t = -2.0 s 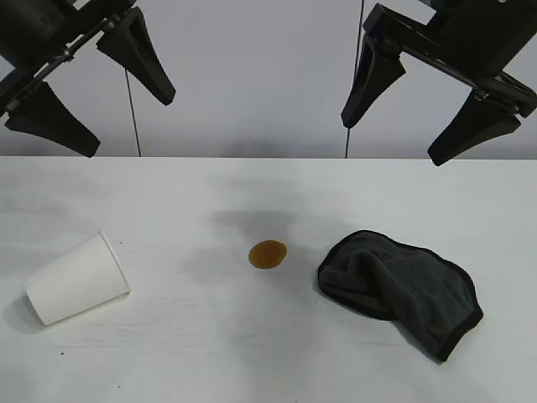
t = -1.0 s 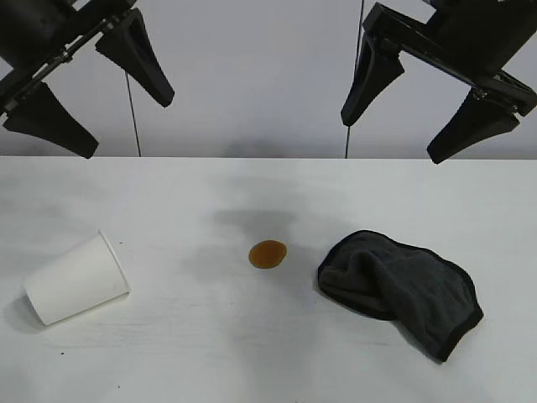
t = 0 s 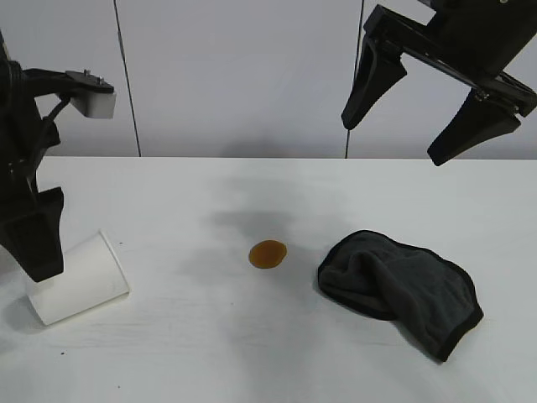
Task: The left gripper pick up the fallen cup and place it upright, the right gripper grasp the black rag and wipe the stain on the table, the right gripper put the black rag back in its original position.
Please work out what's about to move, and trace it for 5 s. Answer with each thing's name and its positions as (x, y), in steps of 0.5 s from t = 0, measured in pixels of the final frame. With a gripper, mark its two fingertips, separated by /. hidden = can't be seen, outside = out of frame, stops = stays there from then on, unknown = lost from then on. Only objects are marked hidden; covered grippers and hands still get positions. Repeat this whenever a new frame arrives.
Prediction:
white paper cup: (79, 280) (79, 280) (79, 280) (86, 282) (98, 280) (97, 274) (99, 270) (101, 274) (104, 276) (121, 263) (144, 197)
left gripper: (49, 276)/(34, 243) (84, 295)/(66, 257) (100, 312)/(79, 269) (107, 304)/(91, 267) (123, 280)/(107, 253) (136, 260)/(120, 236) (111, 282)/(94, 252) (115, 301)/(96, 266) (115, 301)/(103, 276) (134, 287)/(122, 264) (163, 213)/(149, 198)

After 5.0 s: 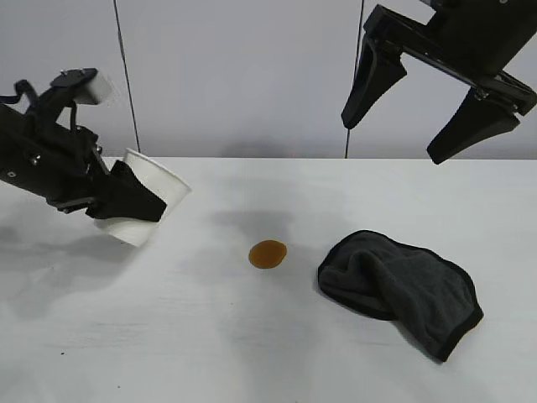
white paper cup: (144, 197) (153, 192) (154, 218) (160, 237) (160, 257) (140, 262) (135, 260) stops
left gripper: (163, 213)/(149, 198) (164, 212)/(153, 197) (163, 240)/(154, 222) (169, 256)/(159, 238) (170, 277)/(160, 255) (170, 282)/(151, 237) (158, 276)/(140, 234) (157, 271)/(138, 232) (144, 239)/(128, 205) (130, 208)/(117, 178) (103, 88)/(64, 106)

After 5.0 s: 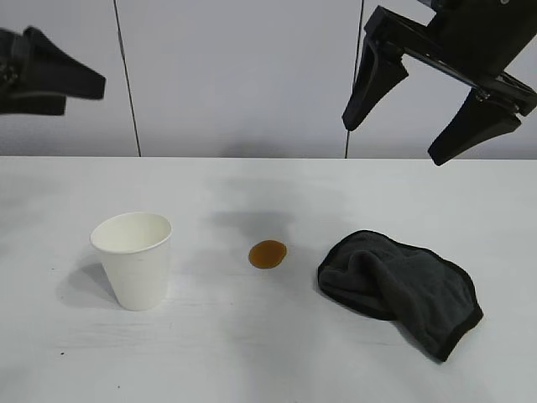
black rag: (404, 287) (404, 287) (404, 287) (404, 287) (404, 287) (404, 287) (404, 287) (404, 287) (403, 286) (389, 277) (386, 277)
left gripper: (103, 88)/(64, 106) (6, 86)/(76, 77) (1, 115)/(80, 98) (37, 118)/(110, 89) (85, 151)/(157, 112) stops
right gripper: (347, 127)/(435, 161) (348, 128)/(435, 161) (353, 131)/(441, 162) (364, 140)/(452, 164) (368, 144)/(456, 168) (397, 189)/(485, 193) (367, 252)/(444, 242) (381, 266)/(435, 262) (393, 278)/(405, 276) (357, 262)/(367, 260) (340, 262)/(385, 256)

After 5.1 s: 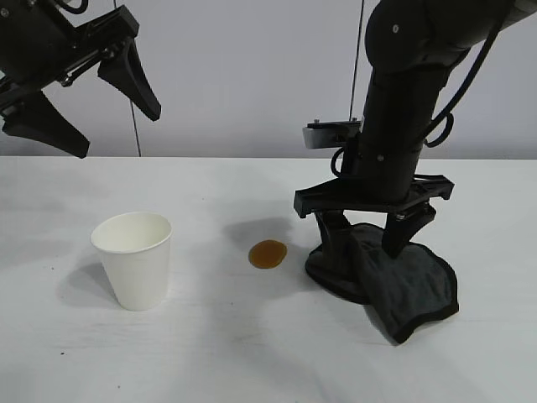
black rag: (386, 277) (386, 278) (381, 278) (337, 250) (278, 265) (311, 257) (311, 246) (322, 250) (333, 254) (298, 264) (283, 268)
right gripper: (336, 262)/(390, 255) (349, 266)/(395, 257) (361, 273)/(370, 271) (324, 232)/(334, 231) (260, 256)/(270, 255) (297, 245)/(306, 243) (300, 225)/(310, 224) (310, 234)/(319, 233) (319, 243)/(328, 241) (282, 256)/(291, 254) (267, 263)/(276, 261)

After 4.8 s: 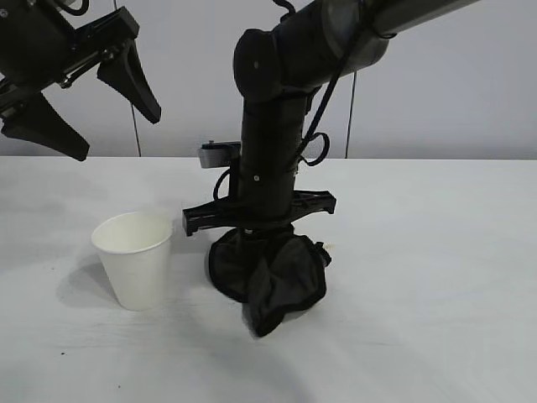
white paper cup: (133, 259) (133, 259) (133, 259) (128, 259) (126, 260) (126, 260) (119, 261) stops
black rag: (268, 275) (315, 254) (304, 257) (278, 261) (297, 254) (284, 264) (301, 252) (332, 242) (275, 267) (287, 252) (279, 252)
right gripper: (252, 269)/(261, 267) (300, 250)/(309, 249) (284, 259)/(294, 258) (263, 259)/(273, 258) (281, 253)/(291, 252) (262, 263)/(271, 262) (285, 250)/(294, 249) (317, 240)/(327, 239) (254, 264)/(263, 263) (270, 247)/(279, 247) (262, 247)/(271, 246)

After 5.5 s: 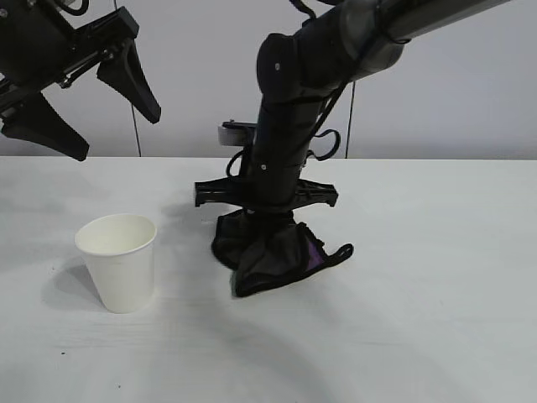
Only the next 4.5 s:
black rag: (272, 251) (327, 243) (360, 229) (377, 249) (382, 254) (367, 287) stops
left gripper: (85, 156)/(157, 118) (85, 156)/(157, 118) (85, 157)/(157, 119) (84, 159)/(157, 121) (84, 160)/(157, 122) (84, 160)/(157, 122) (84, 160)/(157, 122) (83, 165)/(157, 126) stops
right gripper: (254, 246)/(263, 246) (311, 230)/(321, 230) (349, 203)/(358, 202) (376, 221)/(386, 221) (384, 232)/(394, 231) (344, 236)/(428, 228) (343, 223)/(436, 216) (333, 165)/(429, 167) (324, 149)/(420, 168) (321, 141)/(416, 163)

